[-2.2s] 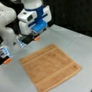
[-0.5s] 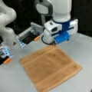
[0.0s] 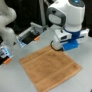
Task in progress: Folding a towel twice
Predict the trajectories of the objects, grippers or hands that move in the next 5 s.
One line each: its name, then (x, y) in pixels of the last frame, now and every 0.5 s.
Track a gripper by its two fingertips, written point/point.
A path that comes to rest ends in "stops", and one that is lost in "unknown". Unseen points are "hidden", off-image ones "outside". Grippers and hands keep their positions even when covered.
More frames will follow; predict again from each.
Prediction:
gripper: (63, 50)/(75, 48) (69, 56)/(81, 54) (71, 59)/(83, 57) (71, 62)/(83, 61) (72, 64)/(84, 63) (72, 66)/(84, 65) (72, 66)/(84, 66) (71, 67)/(83, 68) (71, 68)/(83, 68) (75, 68)/(82, 68) (78, 67)/(78, 67)

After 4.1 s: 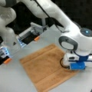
brown towel: (49, 67) (49, 67) (49, 67) (49, 67) (49, 66) (48, 64) (46, 62) (45, 61) (43, 59) (42, 57) (41, 56)
gripper: (71, 68)/(83, 68) (76, 68)/(81, 68) (77, 67)/(78, 67) (76, 62)/(77, 62) (77, 60)/(77, 60) (70, 49)/(71, 49) (61, 45)/(62, 45) (55, 43)/(56, 43) (52, 41)/(53, 41) (47, 37)/(48, 37) (44, 35)/(44, 35)

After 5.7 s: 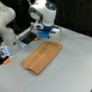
gripper: (43, 37)/(47, 38) (41, 37)/(50, 38) (42, 34)/(52, 34) (48, 33)/(58, 32) (56, 34)/(67, 32) (56, 39)/(66, 37) (56, 42)/(66, 40) (57, 44)/(67, 43) (57, 46)/(66, 45) (57, 47)/(66, 45) (56, 47)/(65, 45)

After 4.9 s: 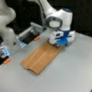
brown towel: (42, 57) (42, 57) (42, 57) (41, 57) (41, 57) (40, 59) (38, 61) (38, 61) (37, 62) (36, 62) (35, 64)
gripper: (56, 47)/(65, 45) (57, 47)/(64, 46) (60, 47)/(61, 47) (58, 45)/(59, 45) (55, 43)/(55, 43) (53, 43)/(54, 43) (48, 46)/(48, 46) (43, 51)/(44, 51) (41, 55)/(42, 55) (37, 62)/(37, 62) (35, 69)/(35, 69)

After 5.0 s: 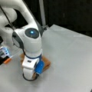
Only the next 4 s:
brown towel: (35, 64) (34, 65) (33, 66) (34, 65) (35, 64) (36, 63) stops
gripper: (35, 69)/(35, 69) (33, 74)/(34, 73) (32, 75)/(32, 74) (32, 74)/(32, 74) (31, 77)/(35, 70) (29, 77)/(35, 67) (26, 74)/(33, 64) (24, 70)/(31, 60) (25, 60)/(32, 50)

